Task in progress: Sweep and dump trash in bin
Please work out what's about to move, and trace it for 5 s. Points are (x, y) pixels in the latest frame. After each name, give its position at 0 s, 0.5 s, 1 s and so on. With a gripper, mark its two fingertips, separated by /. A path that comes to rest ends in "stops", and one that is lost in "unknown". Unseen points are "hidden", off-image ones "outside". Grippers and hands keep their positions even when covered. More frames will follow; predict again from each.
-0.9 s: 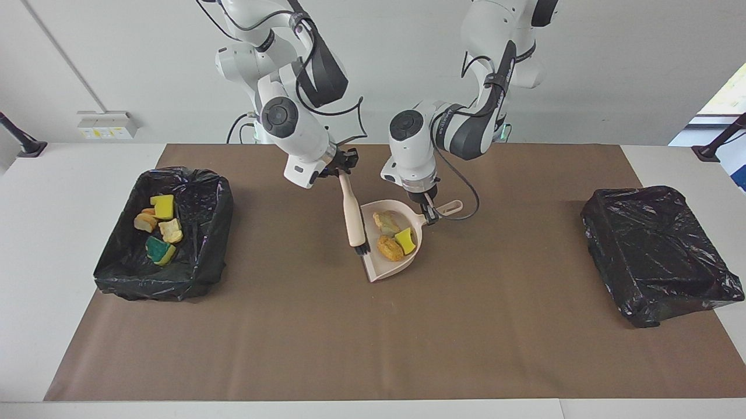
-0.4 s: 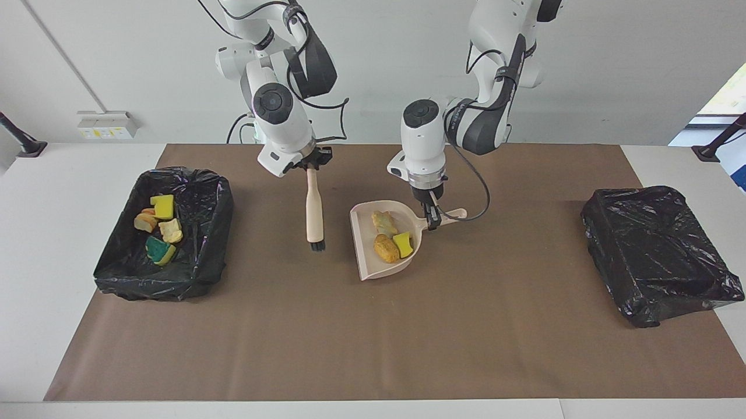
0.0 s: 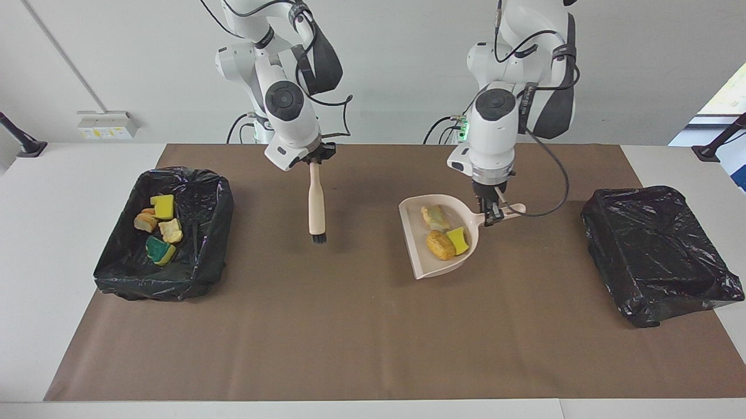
beige hand brush: (316, 200) (365, 191) (382, 194) stops
pale pink dustpan: (443, 233) (544, 223) (633, 213) (673, 214) (696, 216) (706, 213) (714, 210) (702, 214) (621, 241) (536, 265) (471, 280)
orange nugget: (441, 244) (549, 236) (640, 225) (677, 226) (683, 234) (639, 258) stops
yellow sponge piece: (457, 240) (563, 229) (655, 219) (695, 217) (699, 222) (692, 228) (668, 240) (657, 246) stops
pale bread piece: (435, 216) (533, 207) (617, 198) (653, 198) (662, 205) (667, 206) (661, 216) stops
robot's left gripper: (486, 216)/(490, 225) (590, 202)/(598, 212) (679, 191)/(690, 200) (737, 184)/outside outside outside outside outside (690, 205)/(699, 216) (565, 233)/(576, 241) (486, 237)/(497, 242)
robot's right gripper: (311, 162)/(319, 162) (355, 159)/(363, 158) (375, 166)/(383, 166) (380, 164)/(388, 164) (379, 161)/(387, 161) (379, 164)/(387, 164) (372, 164)/(395, 163) (340, 175)/(370, 177) (308, 186)/(341, 191) (255, 179)/(291, 185) (212, 166)/(248, 175)

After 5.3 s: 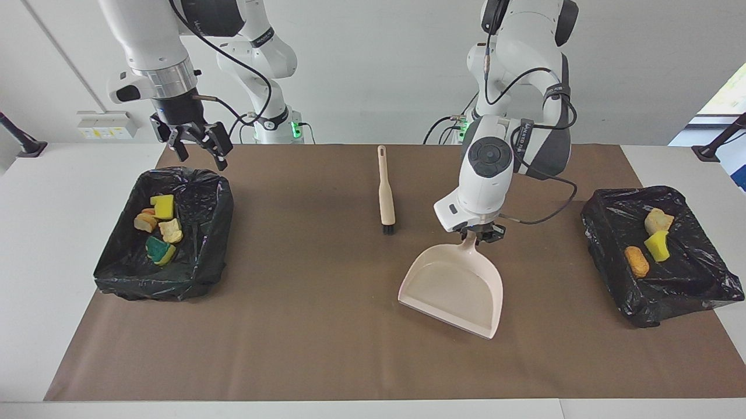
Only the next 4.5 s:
pale pink dustpan: (453, 284) (423, 282) (403, 284) (390, 287) stops
robot's left gripper: (465, 238)/(477, 242) (430, 236)/(442, 239) (402, 251)/(414, 252) (384, 246)/(396, 246) (384, 246)/(396, 246) (382, 245)/(396, 246) (390, 229)/(425, 229) (471, 199)/(510, 197) (559, 149)/(601, 152) (569, 123)/(612, 127)
robot's right gripper: (187, 160)/(223, 169) (145, 153)/(192, 157) (162, 147)/(204, 150) (160, 146)/(201, 150) (156, 146)/(197, 150) (159, 146)/(199, 149) (165, 144)/(205, 147) (169, 138)/(209, 140) stops

